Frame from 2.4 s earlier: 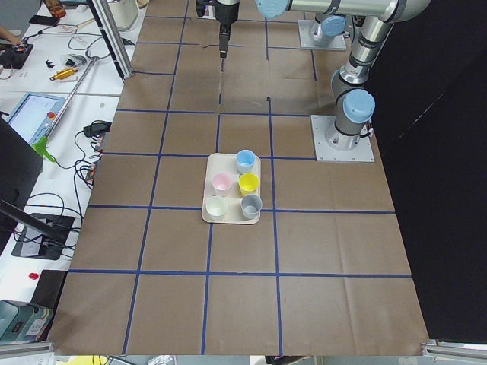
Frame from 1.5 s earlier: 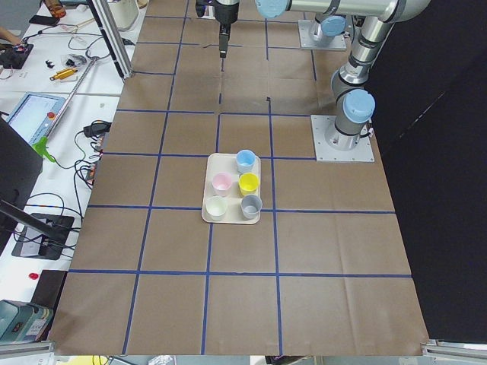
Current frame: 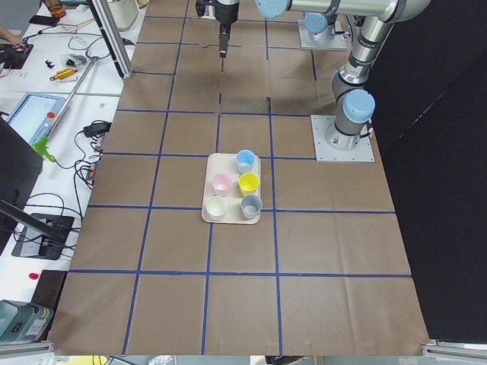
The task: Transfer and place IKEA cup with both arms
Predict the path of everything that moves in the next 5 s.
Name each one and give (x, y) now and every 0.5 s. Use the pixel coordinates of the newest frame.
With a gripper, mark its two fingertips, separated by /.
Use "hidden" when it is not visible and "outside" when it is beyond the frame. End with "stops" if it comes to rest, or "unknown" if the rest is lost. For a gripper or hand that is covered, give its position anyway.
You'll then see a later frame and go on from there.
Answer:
robot's left gripper: (223, 57)/(225, 42) (223, 57)/(226, 42) (223, 57)/(226, 42) (223, 57)/(226, 42) (223, 57)/(225, 42) (223, 57)/(225, 42) (224, 57)/(226, 41) (225, 52)/(227, 36) (227, 47)/(229, 29) (229, 40)/(230, 16) (232, 22)/outside

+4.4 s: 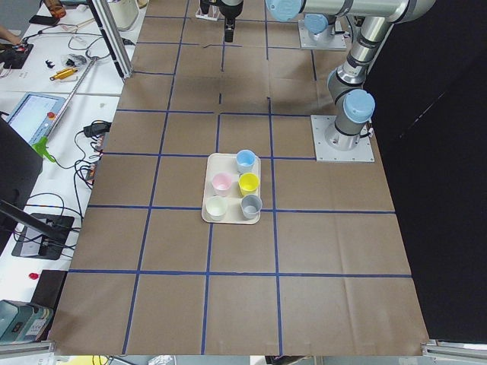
robot's left gripper: (229, 41)/(230, 19) (231, 26)/outside outside outside (229, 5)/outside outside outside outside outside outside (230, 18)/(230, 18)

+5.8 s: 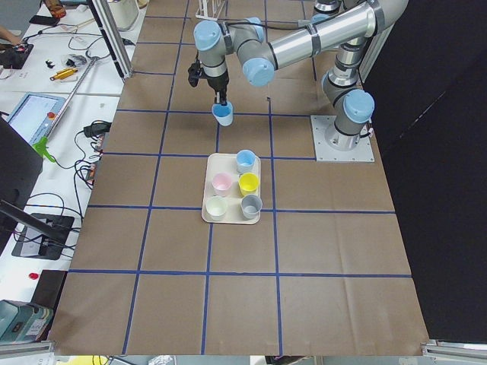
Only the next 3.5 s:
light blue plastic cup: (223, 113) (220, 137) (218, 162) stops
robot's left gripper: (225, 105)/(225, 104) (218, 139)/(218, 138) (220, 153)/(220, 152) (221, 154)/(221, 153) (219, 149)/(223, 133) (221, 110)/(225, 91) (228, 70)/(232, 53) (233, 60)/(237, 44)

